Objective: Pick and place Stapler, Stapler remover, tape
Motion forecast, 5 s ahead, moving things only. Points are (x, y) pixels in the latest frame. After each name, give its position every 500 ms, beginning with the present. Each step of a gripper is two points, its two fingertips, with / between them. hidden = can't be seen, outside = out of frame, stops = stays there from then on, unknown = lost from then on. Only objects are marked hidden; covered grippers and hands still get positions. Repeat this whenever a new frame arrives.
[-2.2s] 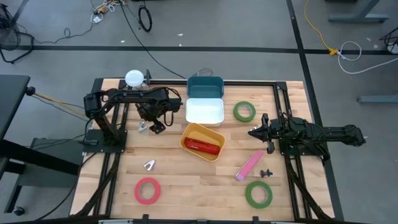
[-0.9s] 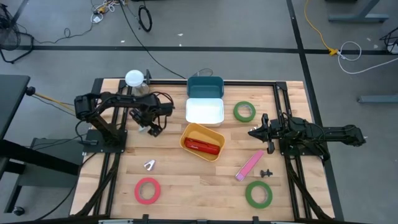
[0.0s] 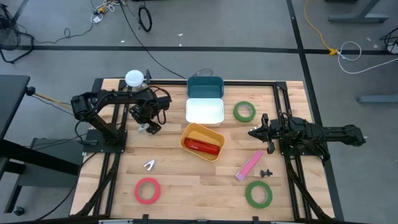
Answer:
robot's left gripper: (139, 124)/(148, 132) (138, 121)/(149, 130) (136, 122)/(145, 132) (140, 120)/(148, 131) (139, 122)/(147, 133) (140, 124)/(146, 132) (141, 125)/(145, 130) (141, 126)/(144, 130) (145, 121)/(148, 125) (162, 105)/(165, 109) (180, 99)/(182, 104)

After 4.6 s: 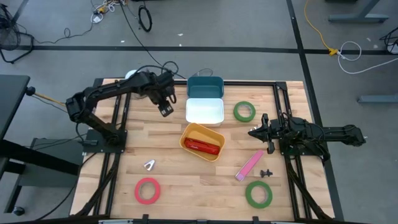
light blue staple remover: hidden hidden (190, 98) (196, 86) (197, 77) (197, 82) (197, 86) (197, 90) stops
robot's left gripper: (164, 103)/(167, 107) (184, 97)/(186, 102) (191, 96)/(192, 101) (197, 81)/(199, 86) (197, 75)/(199, 80) (198, 81)/(199, 85) (196, 81)/(198, 87) (194, 83)/(198, 93) (192, 87)/(195, 97) (187, 98)/(188, 109) (185, 102)/(186, 113)

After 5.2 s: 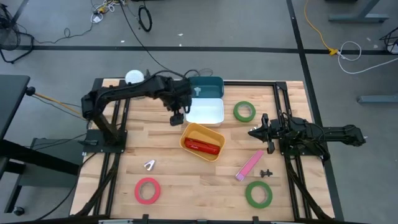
robot's left gripper: (180, 108)/(181, 119) (164, 123)/(166, 134) (154, 133)/(157, 144) (149, 137)/(156, 147) (144, 147)/(152, 156) (140, 156)/(148, 165) (145, 162)/(154, 170) (145, 161)/(154, 170) (146, 162)/(154, 171) (145, 163)/(153, 171) (147, 164)/(151, 169)

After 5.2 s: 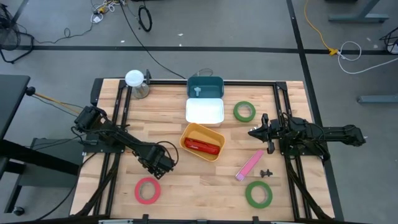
pale pink staple remover: hidden hidden hidden hidden (186, 107) (183, 92) (186, 81) (194, 79) (201, 76) (205, 77) (203, 85)
robot's left gripper: (147, 165)/(151, 168) (155, 156)/(158, 160) (170, 142)/(172, 146) (183, 125)/(185, 129) (182, 109)/(184, 113) (178, 95)/(179, 99) (181, 81)/(183, 84) (191, 82)/(193, 85) (201, 77)/(203, 81) (204, 78)/(206, 81) (202, 87)/(203, 90)

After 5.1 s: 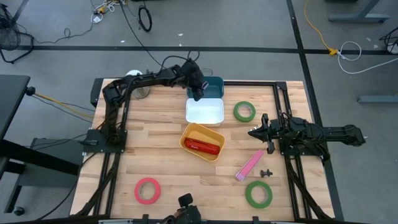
pale pink staple remover: (202, 86) hidden hidden hidden hidden (193, 93) stops
robot's left gripper: (202, 87)/(204, 90) (201, 85)/(205, 92) (196, 85)/(201, 94) (199, 84)/(203, 94) (193, 94)/(196, 104) (179, 109)/(180, 121) (170, 130)/(166, 142) (164, 149)/(160, 162) (157, 165)/(149, 178) (155, 176)/(147, 189) (157, 174)/(151, 187)

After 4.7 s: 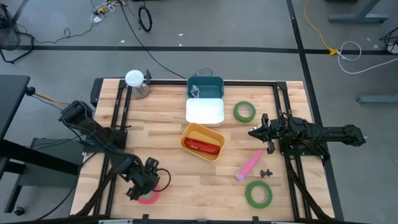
red tape roll: (147, 191) (147, 191) (147, 191) (147, 191) (147, 192) (147, 192) (150, 193) (164, 190) (179, 172) (190, 149) (197, 123)
robot's left gripper: (155, 177)/(147, 190) (157, 175)/(150, 188) (156, 176)/(150, 188) (154, 179)/(149, 187) (153, 180)/(150, 186) (152, 181)/(150, 185) (156, 181)/(154, 185) (170, 176)/(168, 181) (183, 159)/(182, 164) (191, 136)/(190, 141) (196, 113)/(197, 117)

